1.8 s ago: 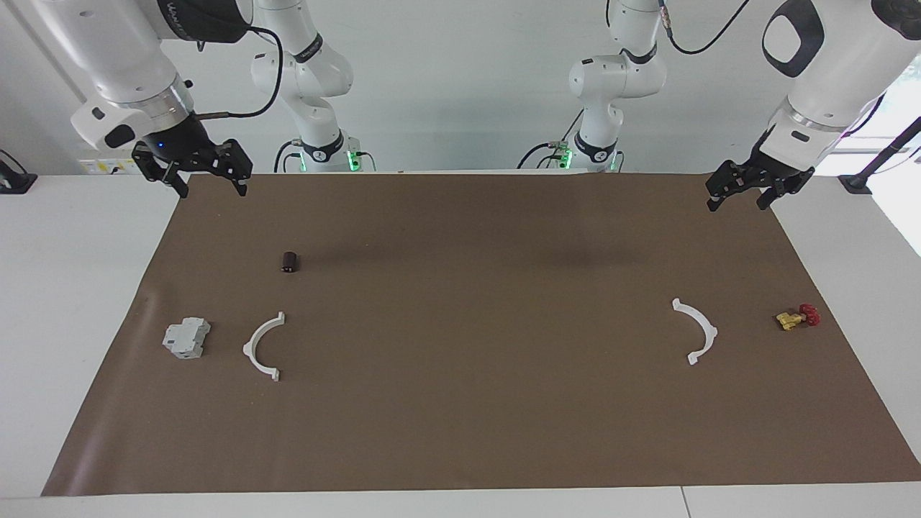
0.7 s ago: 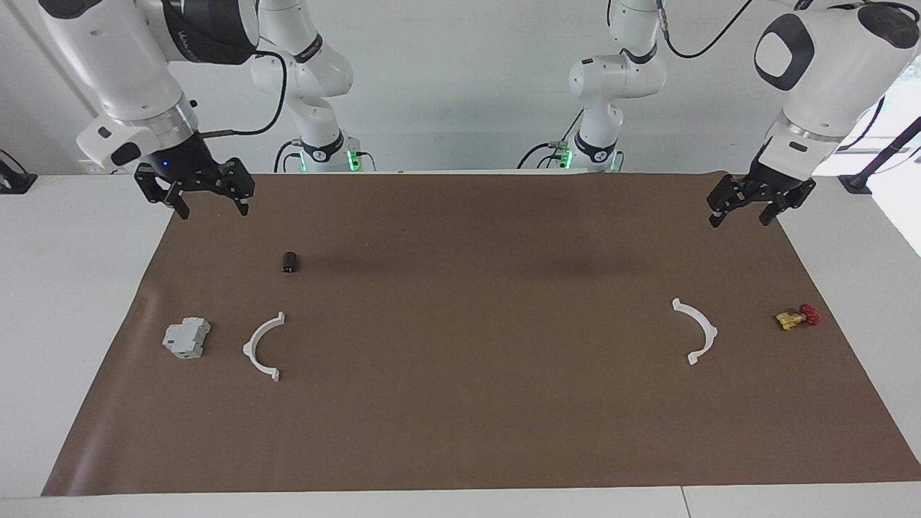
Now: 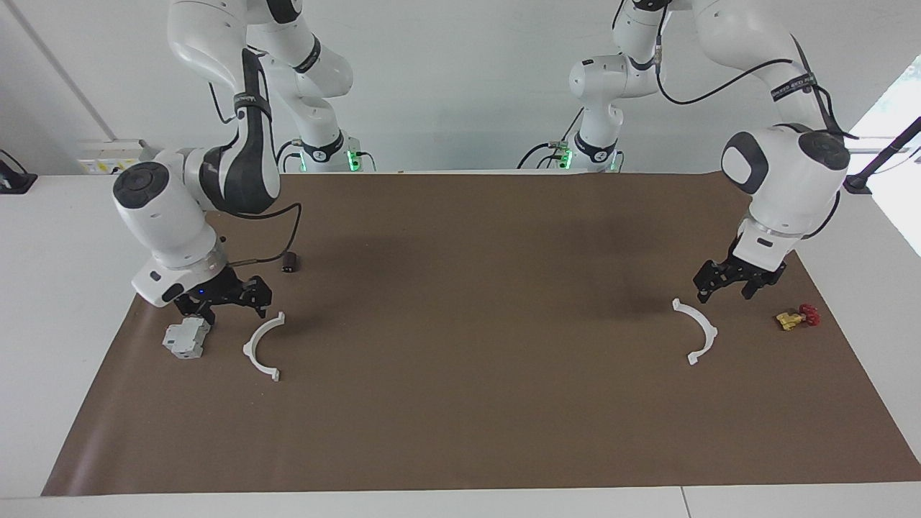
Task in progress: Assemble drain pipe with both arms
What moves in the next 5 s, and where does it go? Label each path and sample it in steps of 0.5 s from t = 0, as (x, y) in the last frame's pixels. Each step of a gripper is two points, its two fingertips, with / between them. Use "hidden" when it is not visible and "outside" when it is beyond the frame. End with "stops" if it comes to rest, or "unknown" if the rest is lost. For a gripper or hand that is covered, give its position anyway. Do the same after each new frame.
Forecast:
white half-ring pipe clamp: (262, 345) (262, 345) (262, 345) (262, 345) (263, 345) (263, 345) (267, 344) (352, 324) (441, 318) (477, 322) (475, 324)
white half-ring pipe clamp: (698, 329) (698, 329) (698, 329) (701, 329) (704, 329) (707, 328) (717, 312) (717, 310) (704, 308) (666, 308) (616, 312)
robot's left gripper: (705, 300)/(746, 296) (701, 327)/(738, 323) (708, 327)/(742, 325) (702, 330)/(737, 329) (711, 334)/(719, 334) (719, 330)/(728, 330) (730, 314)/(739, 314) (731, 310)/(740, 310) (726, 310)/(735, 311) (679, 309)/(688, 309) (623, 311)/(633, 310)
robot's right gripper: (212, 320)/(260, 314) (221, 341)/(261, 333) (230, 347)/(265, 340) (234, 353)/(262, 347) (235, 354)/(263, 348) (241, 354)/(260, 349) (245, 353)/(256, 350) (295, 340)/(306, 337) (449, 313)/(458, 312) (455, 331)/(464, 330) (455, 333)/(464, 331)

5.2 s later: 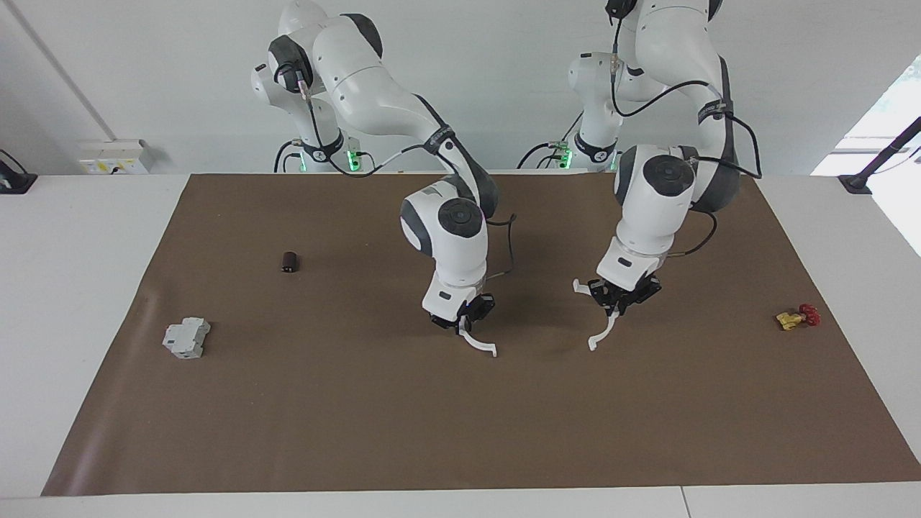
white half-ring pipe clamp: (600, 314) (551, 324) (515, 327) (509, 325) stops
robot's left gripper: (610, 313)/(619, 313) (560, 325)/(568, 324) (524, 329)/(533, 329) (519, 328)/(527, 328) (515, 327)/(523, 327) (516, 328)/(524, 328) (517, 329)/(525, 329) (517, 329)/(525, 329) (515, 329)/(523, 329) (513, 331)/(526, 332) (507, 331)/(537, 331)
robot's right gripper: (456, 332)/(467, 330) (431, 335)/(462, 328) (312, 294)/(361, 291) (237, 221)/(291, 218) (229, 207)/(283, 203) (218, 204)/(271, 202) (206, 201)/(260, 201) stops

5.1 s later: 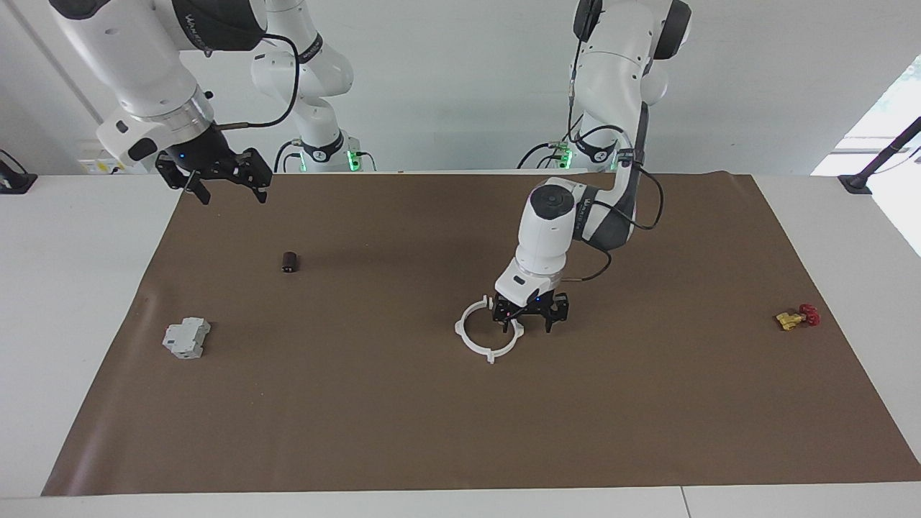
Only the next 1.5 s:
robot's left gripper: (508, 331)/(545, 330) (584, 315)/(626, 310) (657, 295)/(699, 291) (703, 248)/(748, 244)

